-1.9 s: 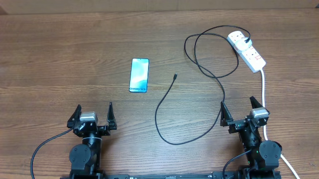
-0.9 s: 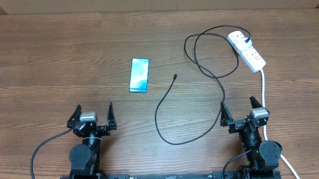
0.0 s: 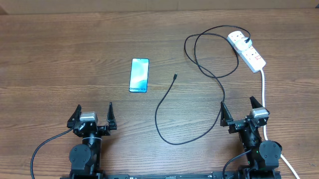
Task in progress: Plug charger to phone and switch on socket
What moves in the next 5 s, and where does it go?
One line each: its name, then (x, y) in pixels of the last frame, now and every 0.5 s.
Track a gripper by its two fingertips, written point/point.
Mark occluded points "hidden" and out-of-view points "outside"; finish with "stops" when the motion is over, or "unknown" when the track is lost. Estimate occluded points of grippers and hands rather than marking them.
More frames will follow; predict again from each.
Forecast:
robot's left gripper: (81, 106)/(109, 104) (93, 99)/(120, 104) (80, 91)/(114, 101) (98, 56)/(127, 68) (105, 59)/(134, 58) (116, 71)/(141, 67) (127, 72)/(150, 71) (127, 73)/(149, 75) (128, 71)/(150, 72) (128, 75)/(150, 76) (131, 77)/(148, 77)

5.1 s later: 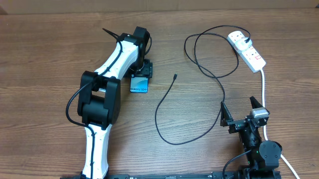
blue-screen Galaxy smartphone: (140, 76) (140, 76) (139, 80) (147, 75) (147, 71) (145, 67) (142, 62) (140, 65) (138, 69) stops
robot's left gripper: (131, 77)/(147, 77) (131, 77)/(147, 77) (131, 82)/(146, 81) (139, 81)/(153, 74) (152, 63)/(155, 47) (148, 54)/(147, 37) (144, 64)/(148, 49) (125, 76)/(139, 70) (129, 70)/(144, 67) (129, 74)/(144, 72) (128, 72)/(143, 71)

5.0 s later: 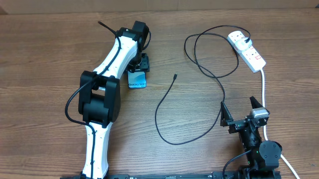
robot's left gripper: (128, 72)/(143, 71) (129, 72)/(145, 70) (127, 74)/(148, 72) (116, 48)/(140, 41) (89, 49)/(115, 37) (99, 51)/(125, 40) (118, 55)/(144, 51) (126, 63)/(149, 60) (128, 68)/(150, 66) (128, 70)/(149, 69) (128, 71)/(147, 69)
robot's right gripper: (223, 102)/(250, 97) (223, 102)/(250, 97) (223, 102)/(250, 97) (223, 102)/(250, 97) (215, 109)/(239, 94) (217, 116)/(239, 95) (213, 79)/(233, 70) (204, 74)/(221, 74) (201, 76)/(217, 78) stops

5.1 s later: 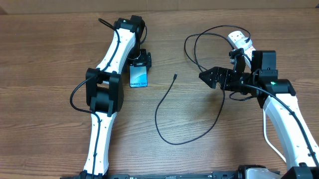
blue-screen Galaxy smartphone: (139, 71) (140, 75) (141, 79) (140, 80) (139, 81) (139, 82) (139, 82) (144, 79) (152, 74) (156, 68) (150, 57)
robot's left gripper: (128, 71)/(147, 69) (131, 72)/(145, 70) (136, 80)/(149, 75) (132, 81)/(150, 76) (127, 84)/(147, 81) (128, 77)/(151, 75) (123, 78)/(143, 71) (128, 81)/(147, 76) (134, 85)/(148, 81) (153, 62)/(157, 48) (149, 52)/(150, 36)
robot's right gripper: (201, 76)/(217, 79) (201, 75)/(215, 83) (201, 75)/(215, 84) (201, 76)/(215, 85) (201, 76)/(215, 85) (203, 76)/(219, 85) (203, 77)/(219, 86) (203, 78)/(219, 88) (203, 79)/(219, 88) (204, 78)/(219, 91) (197, 78)/(212, 92)

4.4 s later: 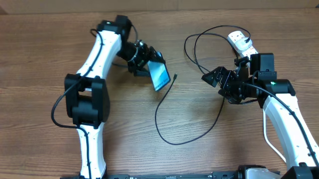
blue-screen Galaxy smartphone: (158, 71) (152, 60) (146, 48) (142, 45) (142, 45) (144, 46) (149, 47) stops
robot's left gripper: (153, 72)/(162, 62) (150, 53)/(150, 37) (144, 51)/(145, 36) (141, 50)/(141, 34) (141, 51)/(141, 35) (144, 53)/(144, 36) (149, 55)/(150, 39) stops
robot's right gripper: (204, 79)/(219, 91) (203, 77)/(217, 91) (191, 72)/(211, 85) (172, 74)/(189, 84) (160, 59)/(174, 61) (145, 54)/(165, 57) (150, 49)/(163, 51) (151, 51)/(161, 52) (152, 51)/(158, 52) stops

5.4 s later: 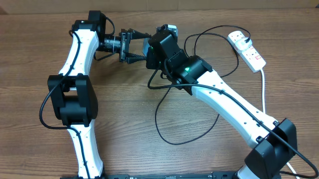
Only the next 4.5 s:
blue-screen Galaxy smartphone: (148, 47) (151, 46) (169, 40) (159, 43) (151, 43) (149, 42) (150, 42) (151, 41) (147, 41) (130, 51)
robot's left gripper: (148, 55)/(150, 39) (147, 53)/(150, 35) (139, 45)/(142, 34) (142, 44)/(144, 33) (144, 45)/(146, 33) (148, 43)/(149, 35) (148, 42)/(149, 35) (149, 39)/(149, 39) (147, 39)/(147, 39) (125, 47)/(125, 47)
robot's right gripper: (154, 53)/(155, 53) (159, 52)/(159, 52) (173, 43)/(173, 43) (163, 47)/(163, 47) (157, 44)/(157, 44) (159, 46)/(159, 46) (156, 45)/(156, 46) (155, 44)/(155, 45) (151, 46)/(157, 61) (146, 67)/(164, 76)

